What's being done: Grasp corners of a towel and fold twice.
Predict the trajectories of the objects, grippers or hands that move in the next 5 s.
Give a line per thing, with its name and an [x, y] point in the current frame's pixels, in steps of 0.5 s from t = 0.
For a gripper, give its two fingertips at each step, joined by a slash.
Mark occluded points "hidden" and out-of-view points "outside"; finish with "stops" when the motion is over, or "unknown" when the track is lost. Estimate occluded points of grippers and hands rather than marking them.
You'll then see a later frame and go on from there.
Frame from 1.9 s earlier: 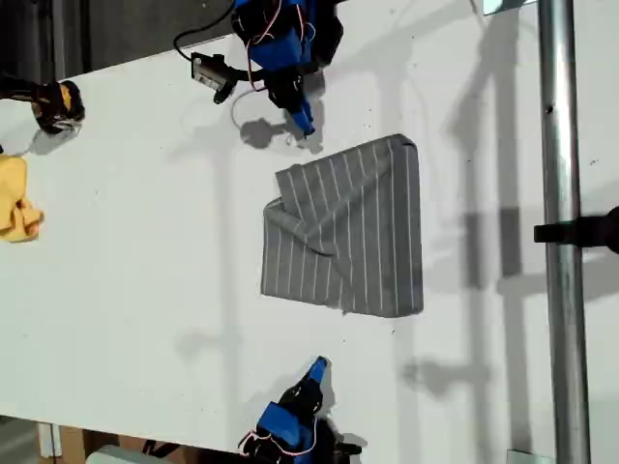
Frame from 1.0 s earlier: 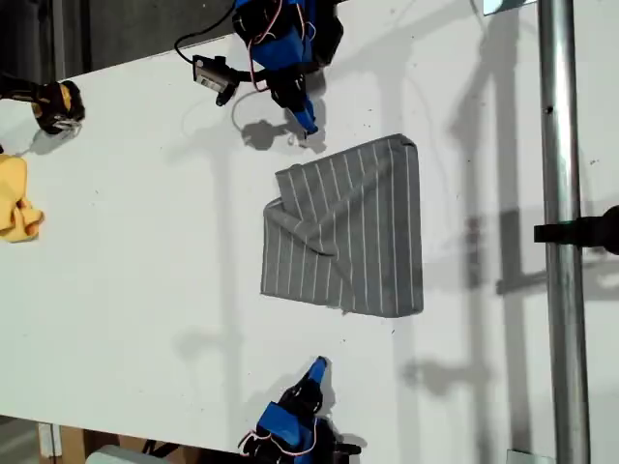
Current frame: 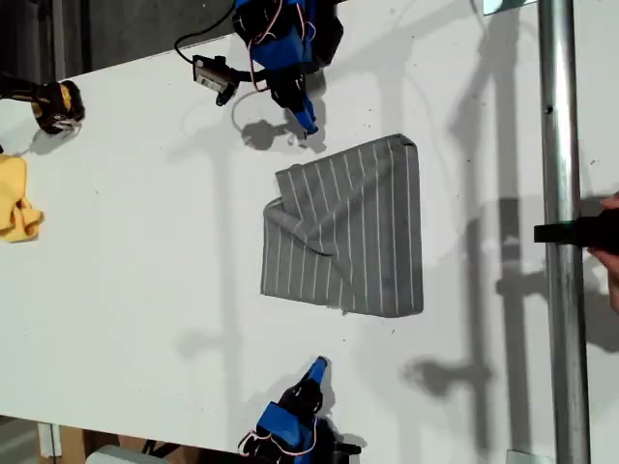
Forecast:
robot's left gripper: [322, 360]/[323, 360] [322, 360]/[323, 360] [322, 360]/[323, 360] [322, 360]/[323, 360] [322, 360]/[323, 360] [322, 360]/[323, 360] [322, 360]/[323, 360] [322, 360]/[322, 360] [321, 360]/[321, 359] [311, 351]/[311, 350] [311, 351]/[312, 351]
robot's right gripper: [310, 116]/[309, 124] [310, 116]/[309, 124] [310, 116]/[309, 124] [310, 116]/[309, 124] [310, 116]/[309, 124] [310, 116]/[309, 124] [310, 116]/[309, 124] [310, 116]/[309, 124] [304, 118]/[302, 125] [288, 135]/[288, 135] [333, 140]/[333, 140]

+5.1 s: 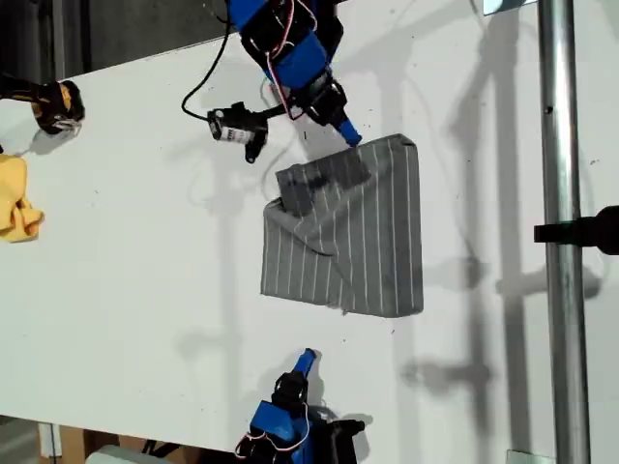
robot's left gripper: [312, 351]/[312, 351] [312, 352]/[312, 351] [313, 352]/[313, 352] [315, 353]/[315, 353] [316, 353]/[316, 353] [316, 354]/[316, 354] [316, 358]/[316, 357] [317, 354]/[317, 354] [356, 326]/[356, 325] [386, 308]/[396, 303] [386, 310]/[423, 299]
robot's right gripper: [348, 141]/[348, 141] [354, 140]/[355, 140] [352, 138]/[376, 153] [365, 139]/[392, 156] [378, 138]/[404, 153] [376, 143]/[386, 150] [373, 145]/[374, 146] [369, 149]/[369, 149] stops

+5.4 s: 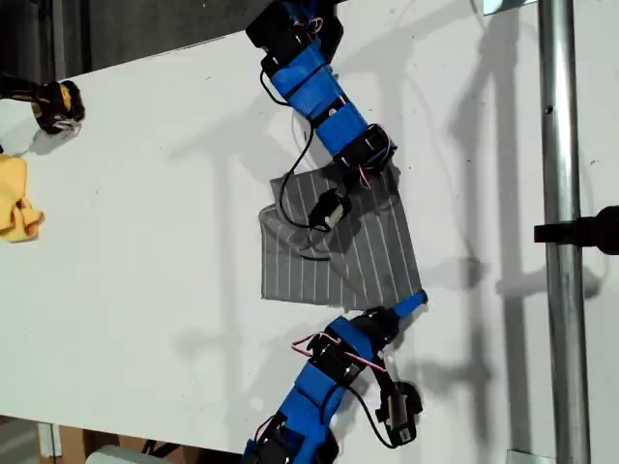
gray striped towel: [338, 238] [338, 238] [337, 238] [336, 238] [335, 239] [331, 240] [313, 240] [294, 237] [274, 231] stops
robot's left gripper: [386, 313]/[423, 299] [393, 305]/[427, 289] [388, 300]/[409, 287] [386, 298]/[387, 297] [384, 303]/[385, 303] [367, 305]/[368, 304] [318, 303]/[319, 303] [281, 302]/[281, 302] [255, 302]/[255, 302] [242, 303]/[242, 303] [269, 305]/[270, 304]
robot's right gripper: [366, 149]/[367, 149] [366, 149]/[367, 149] [367, 149]/[367, 149] [367, 150]/[367, 150] [369, 155]/[369, 155] [366, 163]/[366, 163] [315, 165]/[315, 165] [275, 163]/[275, 163] [240, 151]/[240, 151] [229, 147]/[229, 147] [257, 147]/[257, 147]

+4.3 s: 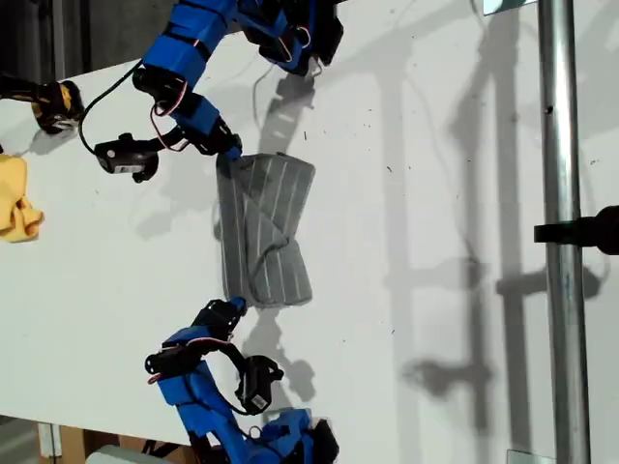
gray striped towel: [264, 229] [275, 229] [261, 227] [246, 225] [231, 222] [252, 224] [239, 218] [239, 223] [251, 228] [263, 231] [279, 234]
robot's left gripper: [242, 303]/[243, 303] [259, 304]/[260, 303] [247, 308]/[247, 307] [258, 299]/[258, 299] [213, 305]/[214, 305] [240, 301]/[240, 300] [226, 296]/[227, 296] [201, 296]/[202, 295] [243, 306]/[244, 306] [256, 306]/[256, 305] [264, 289]/[265, 288]
robot's right gripper: [229, 147]/[229, 147] [246, 148]/[246, 149] [235, 136]/[235, 136] [247, 148]/[247, 148] [201, 131]/[201, 132] [229, 139]/[229, 139] [206, 133]/[206, 133] [180, 149]/[181, 149] [226, 147]/[226, 147] [242, 142]/[242, 142] [261, 191]/[261, 191]

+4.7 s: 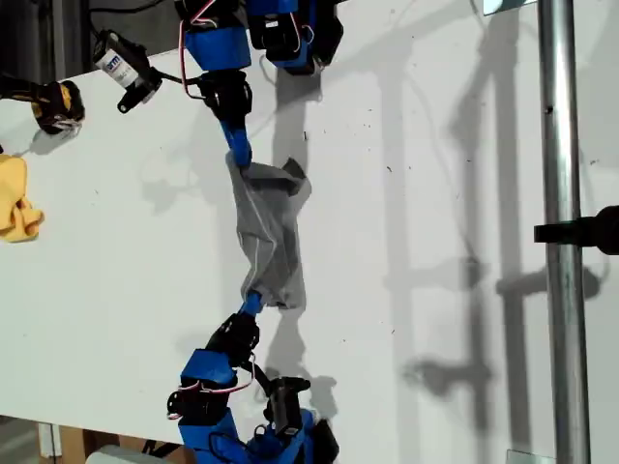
gray striped towel: [269, 233] [287, 235] [306, 236] [302, 234] [284, 229] [269, 224] [280, 230] [287, 238] stops
robot's left gripper: [255, 292]/[255, 291] [285, 293]/[286, 293] [329, 324]/[330, 324] [311, 318]/[311, 318] [256, 303]/[257, 302] [238, 292]/[238, 291] [266, 302]/[266, 301] [286, 313]/[287, 312] [290, 316]/[292, 314] [282, 326]/[295, 309] [278, 350]/[283, 339]
robot's right gripper: [237, 161]/[237, 161] [295, 193]/[295, 193] [351, 161]/[351, 161] [319, 151]/[319, 151] [259, 128]/[259, 128] [224, 116]/[224, 116] [265, 136]/[265, 136] [298, 151]/[298, 151] [301, 157]/[302, 163] [286, 151]/[290, 178] [278, 129]/[277, 155]

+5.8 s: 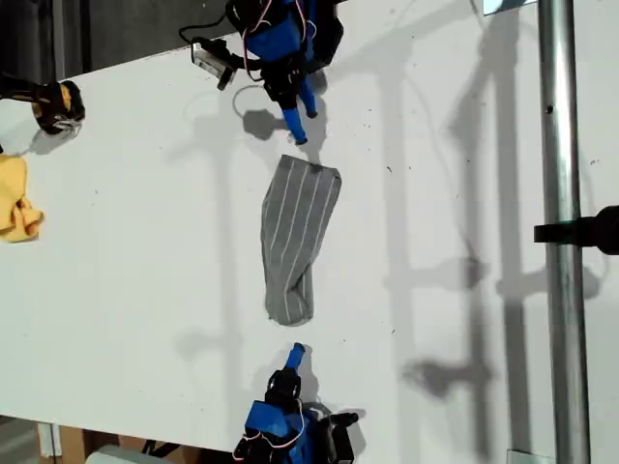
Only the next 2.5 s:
gray striped towel: [296, 235] [296, 235] [295, 245] [294, 247] [293, 209] [292, 189]
robot's right gripper: [311, 113]/[302, 136] [295, 148]/[292, 177] [296, 168]/[296, 197] [282, 192]/[283, 200] [278, 155]/[278, 156] [277, 146]/[277, 146]

